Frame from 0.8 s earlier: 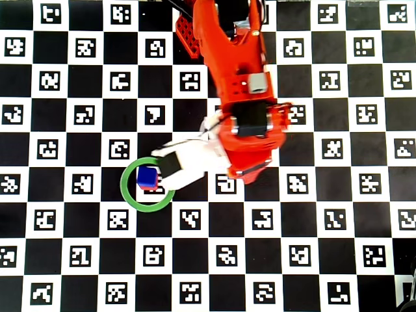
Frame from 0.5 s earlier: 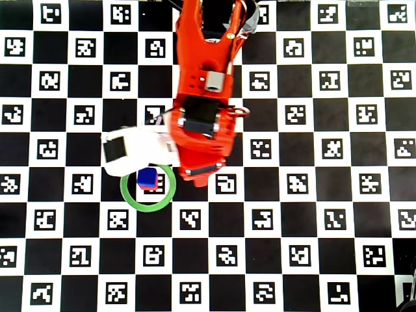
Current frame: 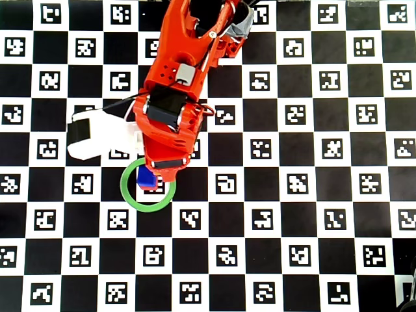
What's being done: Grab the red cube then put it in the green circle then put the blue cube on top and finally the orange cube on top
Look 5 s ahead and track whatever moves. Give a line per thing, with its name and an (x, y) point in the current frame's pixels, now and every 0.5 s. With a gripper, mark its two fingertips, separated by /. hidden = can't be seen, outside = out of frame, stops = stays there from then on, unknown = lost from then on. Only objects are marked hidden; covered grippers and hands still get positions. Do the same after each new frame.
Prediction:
red robot gripper: (169, 174)/(167, 153) (149, 181)/(149, 161) (147, 184)/(147, 163) (145, 186)/(145, 166) (145, 186)/(145, 166) (146, 198)/(145, 166) (146, 211)/(145, 165) (147, 212)/(147, 161) (155, 197)/(155, 146) (189, 129)/(185, 108) (205, 112)/(202, 103)

